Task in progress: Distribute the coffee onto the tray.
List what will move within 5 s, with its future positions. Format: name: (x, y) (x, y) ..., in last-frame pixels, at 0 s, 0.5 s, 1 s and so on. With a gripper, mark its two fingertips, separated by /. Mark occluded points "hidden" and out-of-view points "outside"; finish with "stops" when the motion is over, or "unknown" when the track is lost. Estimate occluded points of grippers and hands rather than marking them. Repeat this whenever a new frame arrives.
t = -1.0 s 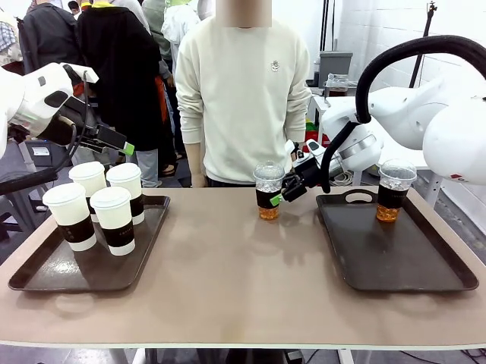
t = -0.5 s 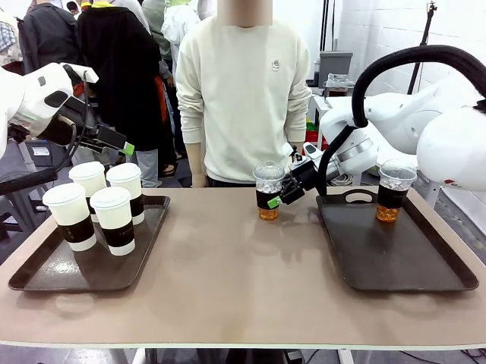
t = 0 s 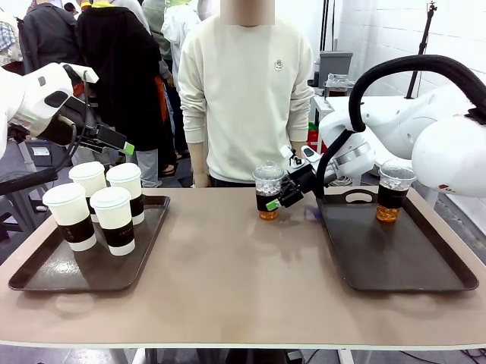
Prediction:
clear plastic cup of iced coffee: (268, 192) (267, 192) (267, 193) (266, 188) (264, 180) (262, 172) (272, 175) (284, 181) (305, 188) (336, 197) (352, 204)
right gripper: (267, 207)/(265, 191) (266, 205)/(264, 192) (265, 204)/(264, 194) (263, 199)/(262, 190) (260, 192)/(260, 183) (257, 186)/(258, 176) (266, 189)/(266, 179) (277, 195)/(277, 184) (296, 201)/(296, 190) (326, 210)/(327, 199) (342, 217)/(343, 206)

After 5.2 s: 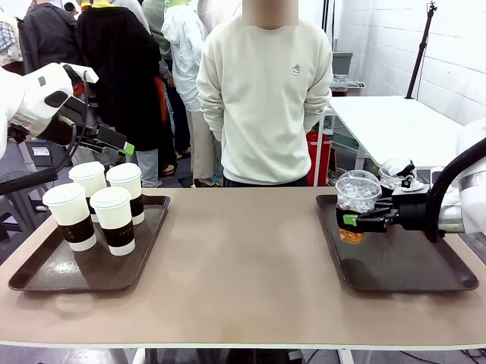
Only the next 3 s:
clear plastic cup of iced coffee: (355, 206) (357, 212) (358, 211) (359, 213) stops
right gripper: (344, 219)/(346, 208) (345, 224)/(349, 212) (347, 222)/(350, 211) (347, 224)/(351, 213) (347, 226)/(352, 213) (350, 229)/(355, 213) (352, 231)/(358, 212)

